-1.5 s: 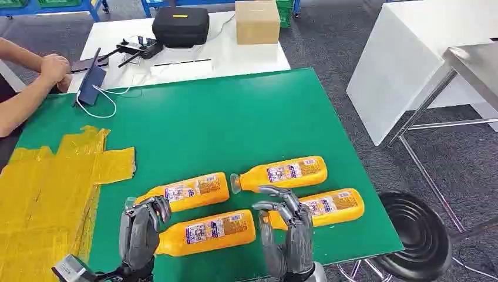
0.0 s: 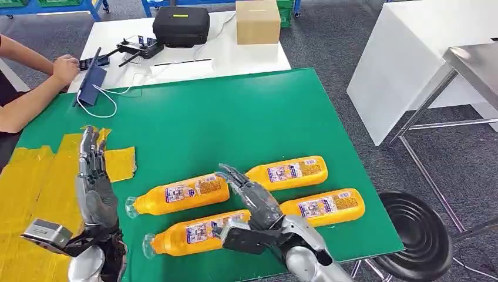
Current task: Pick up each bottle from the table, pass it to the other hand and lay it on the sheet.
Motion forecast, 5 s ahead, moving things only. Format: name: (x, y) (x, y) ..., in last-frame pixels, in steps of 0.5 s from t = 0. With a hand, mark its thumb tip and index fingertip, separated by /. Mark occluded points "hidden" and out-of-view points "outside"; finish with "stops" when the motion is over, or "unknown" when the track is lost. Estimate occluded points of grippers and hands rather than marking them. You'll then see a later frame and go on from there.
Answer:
orange detergent bottle: (202, 234) (202, 234) (202, 234) (201, 229) (196, 218) (192, 207) (199, 193) (204, 180) (179, 200) (152, 231) (152, 230)
left robot hand: (103, 142)/(90, 127) (108, 141)/(96, 126) (113, 141)/(102, 126) (103, 145)/(91, 131) (70, 155)/(55, 145) (38, 165)/(20, 159) (60, 194)/(33, 164) (104, 234)/(93, 171) (123, 250)/(118, 181) (128, 245)/(124, 177) (129, 242)/(124, 180)
right robot hand: (216, 230)/(219, 165) (217, 235)/(216, 181) (218, 241)/(212, 198) (218, 244)/(212, 205) (219, 244)/(217, 201) (219, 243)/(222, 196) (225, 234)/(230, 185) (228, 222)/(234, 172) (211, 237)/(211, 188) (190, 259)/(181, 212) (187, 259)/(179, 213)
person's right hand: (74, 58)/(80, 63) (76, 58)/(82, 63) (78, 58)/(84, 62) (79, 57)/(86, 61) (79, 57)/(87, 61) stops

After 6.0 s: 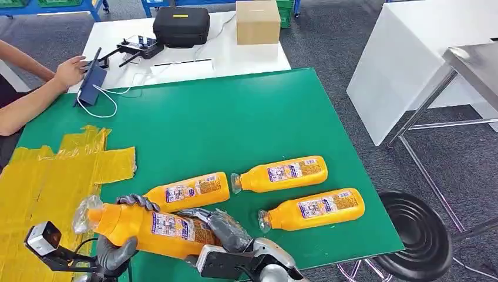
orange detergent bottle: (153, 228) (50, 181) (44, 172) (75, 185) (87, 197) (86, 194) (87, 188) (89, 182) (77, 188) (78, 188) (76, 157)
orange detergent bottle: (181, 195) (186, 144) (210, 103) (228, 78) (230, 74) (226, 78) (202, 98) (179, 118) (168, 156) (168, 181) (170, 187)
left robot hand: (135, 239)/(122, 200) (72, 173)/(30, 163) (87, 172)/(54, 149) (119, 189)/(112, 157) (126, 200)/(125, 172) (121, 201)/(118, 171) (120, 194)/(98, 163) (120, 188)/(79, 155) (96, 188)/(40, 157) (99, 190)/(41, 155) (105, 186)/(49, 149)
right robot hand: (187, 259)/(177, 213) (215, 220)/(221, 166) (221, 209)/(228, 154) (223, 206)/(229, 152) (227, 208)/(232, 155) (229, 212)/(232, 158) (242, 223)/(245, 167) (254, 233)/(259, 175) (285, 243)/(294, 185) (320, 239)/(331, 184) (325, 234)/(337, 185)
person's right hand: (82, 57)/(89, 62) (82, 58)/(88, 63) (64, 49)/(70, 54) (50, 38)/(56, 45) (82, 55)/(86, 61) (141, 58)/(148, 65) (146, 91)/(146, 100) (151, 124)/(145, 135) (133, 162)/(131, 174) (127, 180)/(129, 193) (109, 153)/(117, 165)
person's left hand: outside (30, 89)/(25, 100) outside outside outside outside outside (37, 91)/(33, 101) (36, 93)/(31, 106) (36, 94)/(31, 108) outside

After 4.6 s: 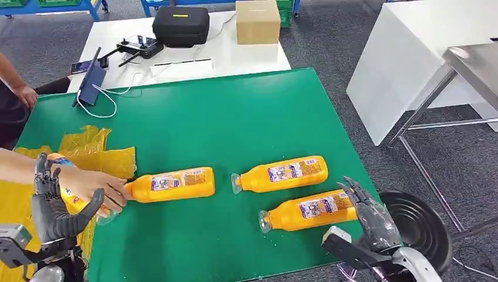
orange detergent bottle: (79, 188) (75, 150) (72, 112) (68, 74) (128, 72) stops
orange detergent bottle: (314, 210) (314, 210) (313, 210) (313, 210) (314, 221) (314, 220) (300, 205) (282, 184) (282, 183) (257, 180) (217, 175)
left robot hand: (101, 190)/(43, 154) (106, 184)/(50, 147) (111, 179)/(57, 140) (116, 173)/(65, 133) (122, 170)/(74, 129) (122, 171)/(77, 130) (120, 184)/(80, 139) (116, 201)/(79, 150) (116, 201)/(79, 150) (126, 203)/(91, 155) (142, 208)/(110, 163)
right robot hand: (327, 238)/(338, 183) (325, 233)/(336, 185) (323, 229)/(334, 187) (321, 224)/(331, 189) (331, 235)/(336, 200) (330, 235)/(336, 200) (320, 227)/(325, 190) (307, 215)/(310, 176) (306, 214)/(310, 175) (285, 211)/(289, 171) (251, 206)/(254, 164)
person's right hand: (127, 182)/(129, 196) (105, 145)/(113, 157) (83, 108)/(98, 119) (61, 71)/(82, 80) (129, 68)/(138, 76) (99, 47)/(111, 61) outside outside outside outside outside

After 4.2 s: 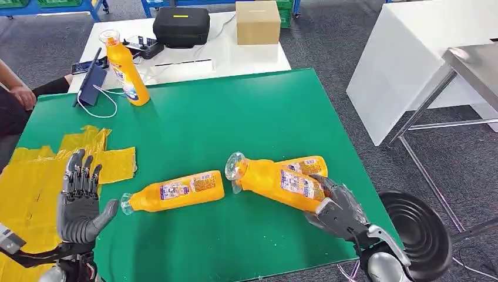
orange detergent bottle: (282, 183) (241, 178) (201, 174) (160, 182) (152, 192) (152, 191) (153, 192) (92, 168) (68, 153) (108, 169) (119, 173)
left robot hand: (116, 201)/(79, 150) (132, 205)/(99, 158) (148, 209)/(118, 166) (163, 210)/(140, 160) (166, 202)/(145, 146) (166, 200)/(145, 155) (166, 201)/(146, 162) (119, 168)/(81, 140) (99, 153)/(50, 131) (135, 174)/(122, 143) (144, 180)/(142, 148)
right robot hand: (306, 214)/(310, 175) (272, 209)/(275, 168) (237, 204)/(240, 161) (202, 213)/(202, 168) (189, 229)/(188, 184) (186, 231)/(185, 187) (186, 232)/(184, 187) (191, 218)/(194, 164) (202, 215)/(205, 159) (200, 215)/(200, 162) (197, 217)/(195, 166)
person's right hand: outside outside outside (14, 127)/(23, 131) (20, 122)/(27, 125) (23, 121)/(30, 123) stops

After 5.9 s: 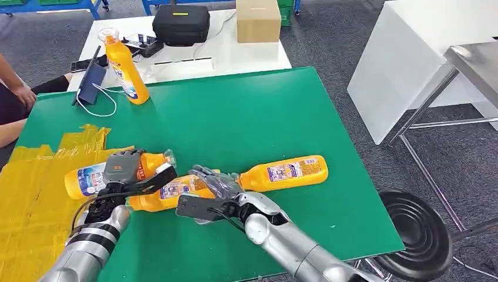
orange detergent bottle: (174, 191) (175, 192) (175, 192) (175, 192) (174, 196) (172, 203) stops
orange detergent bottle: (118, 174) (125, 168) (125, 169) (126, 169) (128, 170) (130, 172) (132, 173) (132, 173) (132, 166) (134, 148) (136, 130)
left robot hand: (144, 181)/(142, 150) (140, 183)/(141, 144) (133, 184)/(136, 145) (135, 184)/(140, 146) (139, 185)/(144, 148) (143, 188)/(151, 149) (146, 190)/(157, 150) (147, 190)/(159, 150) (130, 180)/(135, 144) (87, 154)/(75, 128) (44, 129)/(14, 112)
right robot hand: (195, 220)/(190, 171) (196, 220)/(188, 172) (198, 215)/(189, 169) (203, 215)/(194, 171) (202, 220)/(196, 178) (200, 224)/(195, 185) stops
person's right hand: (25, 120)/(31, 122) (27, 116)/(33, 117) (36, 107)/(42, 110) (54, 125)/(55, 135) (68, 151)/(69, 160) (72, 152)/(75, 157) (72, 152)/(75, 157) (72, 152)/(76, 157) (78, 147)/(82, 154) (93, 135)/(96, 147) (108, 122)/(111, 139)

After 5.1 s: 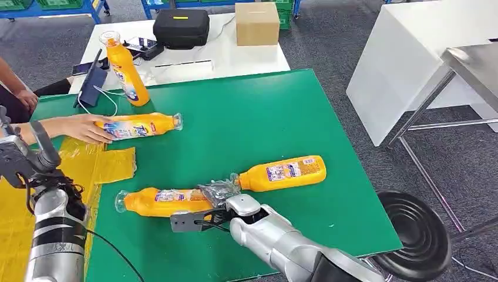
orange detergent bottle: (170, 202) (165, 202) (162, 199) (161, 184) (159, 162) (156, 139) (134, 153) (118, 175) (114, 185) (108, 195) (102, 205)
orange detergent bottle: (136, 126) (93, 131) (76, 115) (96, 95) (110, 88) stops
left robot hand: (36, 124)/(2, 108) (26, 128)/(3, 113) (17, 133)/(3, 125) (29, 135)/(32, 121) (61, 150)/(64, 123) (99, 175)/(84, 139) (103, 189)/(89, 155) (105, 191)/(91, 153) (103, 200)/(95, 151) (103, 212)/(96, 165) (103, 224)/(96, 179)
right robot hand: (199, 223)/(198, 186) (198, 224)/(195, 187) (198, 226)/(193, 187) (197, 219)/(193, 176) (192, 204)/(192, 158) (185, 187)/(189, 139) (170, 196)/(172, 151) (157, 215)/(160, 169) (149, 230)/(153, 184) (147, 236)/(148, 190) (144, 242)/(143, 197)
person's right hand: (111, 120)/(114, 138) (72, 123)/(76, 139) (59, 111)/(72, 128) (91, 97)/(105, 110) (87, 74)/(97, 82) (47, 40)/(54, 47) (72, 57)/(81, 65) (71, 55)/(82, 63) (72, 55)/(84, 63) stops

